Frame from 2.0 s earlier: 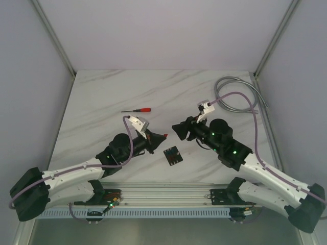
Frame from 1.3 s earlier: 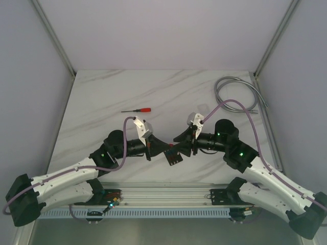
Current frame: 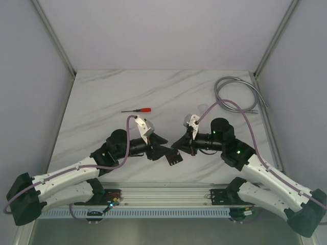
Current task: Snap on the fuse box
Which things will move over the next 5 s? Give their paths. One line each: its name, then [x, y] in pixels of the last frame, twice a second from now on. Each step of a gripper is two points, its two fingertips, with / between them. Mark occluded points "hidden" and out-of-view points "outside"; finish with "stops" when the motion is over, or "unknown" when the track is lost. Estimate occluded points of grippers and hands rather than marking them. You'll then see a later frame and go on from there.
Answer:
robot's left gripper: [168, 141]/[172, 149] [140, 131]/[155, 134] [130, 137]/[145, 136] [132, 140]/[147, 138] stops
robot's right gripper: [173, 145]/[173, 145] [177, 141]/[177, 141] [174, 150]/[174, 150] [174, 152]/[174, 152] [176, 154]/[176, 154] [176, 155]/[176, 155] [174, 156]/[177, 155] [173, 155]/[176, 154] [175, 156]/[176, 155] [173, 155]/[173, 155] [168, 153]/[169, 153]

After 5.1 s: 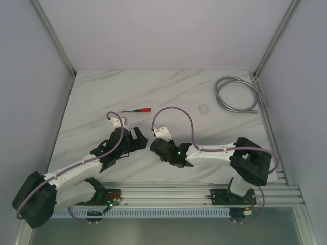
robot's left gripper: [132, 143]/[146, 139] [130, 143]/[144, 139] [130, 142]/[144, 138] [130, 142]/[144, 138] [130, 142]/[144, 138] [127, 141]/[141, 137] [122, 142]/[136, 137] stops
robot's right gripper: [167, 153]/[168, 152] [167, 152]/[168, 152] [169, 155]/[173, 153] [170, 154]/[170, 153] [167, 152]/[167, 152] [171, 143]/[176, 141] [194, 110]/[206, 108] [199, 107]/[211, 105] [198, 110]/[207, 108] [178, 120]/[186, 115] [163, 145]/[170, 138]

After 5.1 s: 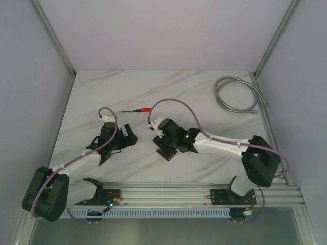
robot's left gripper: [122, 142]/[136, 138] [122, 142]/[136, 138] [122, 142]/[136, 138] [122, 142]/[137, 138] [125, 142]/[139, 139] [135, 144]/[147, 142] [143, 147]/[154, 146] [155, 148]/[162, 148] [161, 149]/[165, 150] [162, 145]/[166, 145] [144, 136]/[158, 136]
robot's right gripper: [163, 150]/[169, 143] [162, 152]/[168, 145] [164, 154]/[170, 146] [163, 155]/[169, 147] [161, 154]/[170, 145] [163, 150]/[170, 145] [162, 150]/[169, 145] [169, 153]/[176, 152] [167, 152]/[172, 152] [167, 154]/[170, 153] [181, 131]/[194, 131]

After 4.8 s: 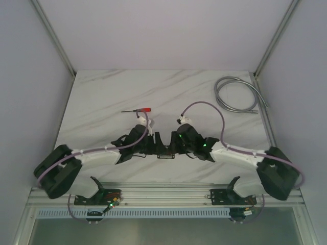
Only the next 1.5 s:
robot's left gripper: [156, 148]/[166, 149] [107, 125]/[123, 118] [81, 135]/[96, 126] [93, 123]/[109, 121]
robot's right gripper: [169, 148]/[176, 147] [210, 123]/[228, 126] [230, 123]/[247, 129] [224, 116]/[241, 119]

